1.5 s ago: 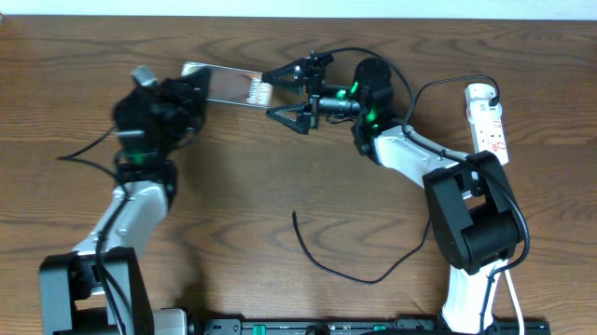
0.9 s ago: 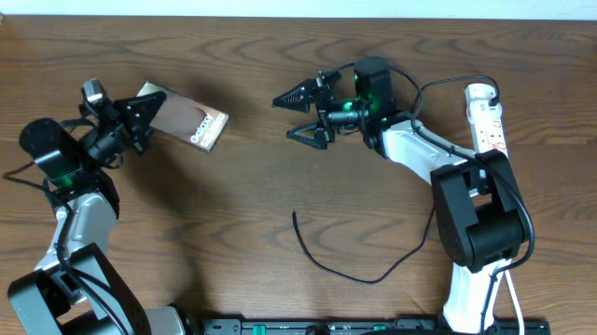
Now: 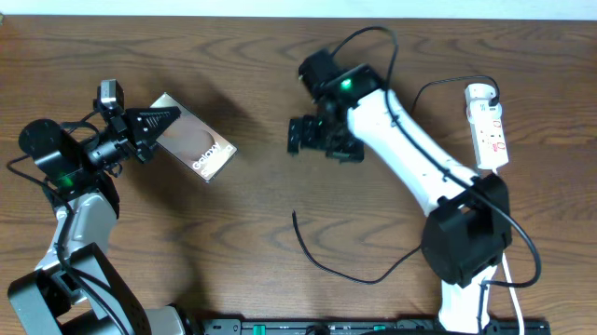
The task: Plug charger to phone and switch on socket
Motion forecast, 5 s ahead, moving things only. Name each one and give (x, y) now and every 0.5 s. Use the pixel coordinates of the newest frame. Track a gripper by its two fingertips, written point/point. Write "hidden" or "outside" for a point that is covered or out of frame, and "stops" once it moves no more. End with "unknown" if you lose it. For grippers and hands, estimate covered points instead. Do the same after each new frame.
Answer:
Galaxy smartphone: (191, 137) (169, 138) (147, 139) (138, 140) (138, 140) (138, 140) (138, 140) (138, 140) (138, 140) (145, 139) (172, 138)
black charger cable: (431, 217) (431, 217) (431, 217) (431, 217) (431, 217) (431, 217) (431, 217) (431, 216) (430, 212) (425, 204) (417, 202)
robot's left gripper: (178, 113)/(178, 113) (158, 114)/(157, 113) (120, 119)/(119, 118) (119, 119)/(119, 118) (119, 119)/(119, 118) (119, 119)/(119, 118) (119, 119)/(119, 118) (119, 119)/(119, 118) (119, 119)/(119, 118) (122, 118)/(121, 117) (175, 113)/(175, 113)
robot's right gripper: (295, 152)/(339, 159) (295, 192)/(339, 193) (276, 225)/(318, 221) (283, 235)/(316, 233) (286, 232)/(311, 231) (292, 231)/(311, 231) (300, 231)/(304, 231) (301, 231)/(301, 231) (313, 207)/(313, 207) (281, 188)/(281, 188) (270, 205)/(270, 205)

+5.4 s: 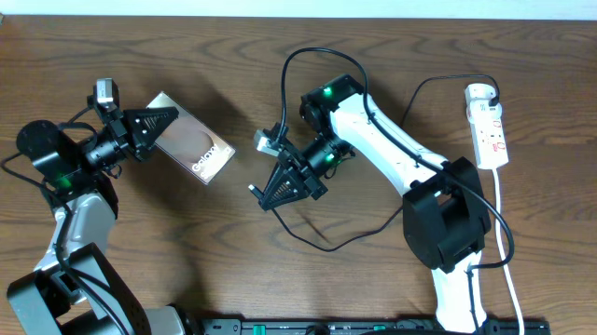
Galaxy smartphone: (188, 138) (207, 138) stops
robot's left gripper: (177, 113)/(177, 113) (198, 112)/(198, 111) (198, 112)/(198, 112) (197, 111)/(197, 111) (197, 111)/(197, 111) (197, 110)/(197, 110) (197, 110)/(197, 110) (197, 110)/(197, 110) (197, 110)/(197, 110) (197, 110)/(197, 110) (203, 109)/(203, 109)
robot's right gripper: (263, 207)/(263, 207) (259, 204)/(259, 204) (259, 204)/(259, 204) (256, 201)/(256, 201) (254, 199)/(254, 199) (253, 199)/(253, 199) (248, 205)/(248, 205) (248, 204)/(248, 204) (255, 194)/(255, 194) stops

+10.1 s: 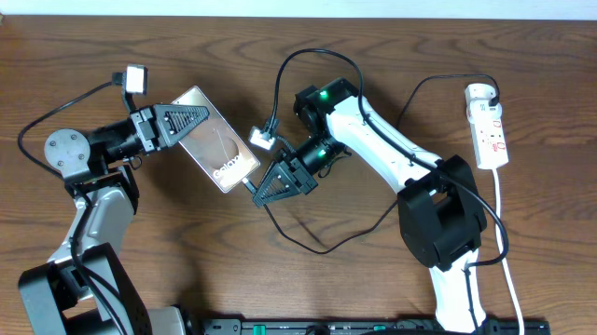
robot's left gripper: (206, 112)/(206, 112) (206, 112)/(206, 112) (206, 112)/(206, 112) (219, 113)/(219, 113) (201, 109)/(201, 109) (197, 109)/(197, 109) (205, 110)/(205, 110) (205, 110)/(205, 110) (205, 110)/(205, 110) (206, 110)/(206, 110) (212, 111)/(212, 111)

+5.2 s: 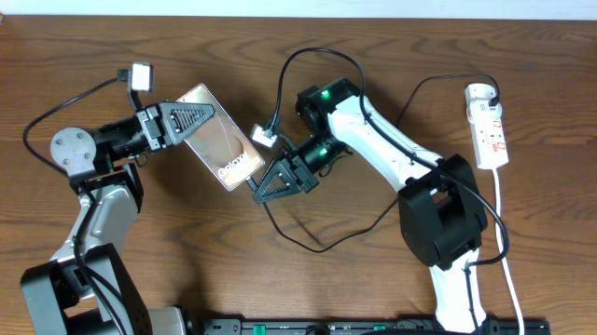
Galaxy smartphone: (218, 138) (220, 134) (221, 131) (225, 135) (218, 139) (197, 141) (196, 155) (207, 170) (209, 192) stops
black charger cable: (400, 196) (403, 195) (404, 194) (404, 194) (402, 193) (399, 191) (400, 192) (409, 198) (415, 202) stops
robot's left gripper: (212, 110)/(212, 111) (211, 106)/(211, 106) (217, 106)/(217, 106) (223, 111)/(223, 111) (225, 114)/(225, 114) (173, 109)/(173, 109) (187, 136)/(187, 136) (193, 153)/(193, 152) (194, 179)/(194, 178) (192, 181)/(193, 170) (194, 187)/(194, 162)
robot's right gripper: (257, 198)/(257, 198) (261, 187)/(261, 187) (261, 187)/(261, 187) (260, 186)/(258, 182) (263, 189)/(254, 176) (273, 176)/(270, 164) (287, 157)/(317, 154) (294, 153)/(328, 153) stops

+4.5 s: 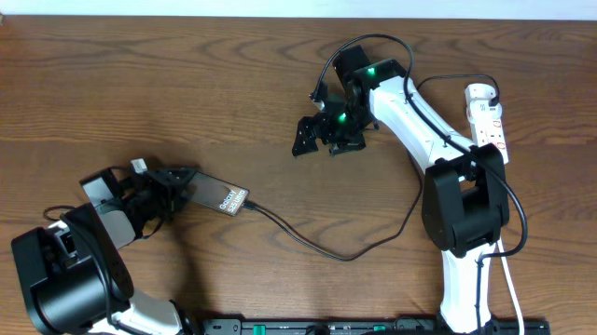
Galaxy smartphone: (210, 192) (211, 194) (213, 197) (215, 198) (215, 199) stops
robot's left gripper: (192, 181)/(193, 170) (194, 187)/(194, 162) (197, 192)/(196, 162) (199, 199)/(197, 168) (200, 204)/(198, 171) (202, 213)/(200, 178) (202, 214)/(200, 179) (205, 223)/(202, 186) (204, 226)/(202, 189) (161, 237)/(176, 201) (134, 156)/(167, 130)
robot's right gripper: (295, 153)/(329, 153) (295, 153)/(329, 153) (295, 153)/(329, 153) (296, 155)/(330, 155) (294, 157)/(328, 156) (294, 157)/(328, 157) (294, 157)/(328, 157) (294, 157)/(328, 156) (294, 157)/(329, 157) (294, 156)/(329, 154) (316, 143)/(353, 145)

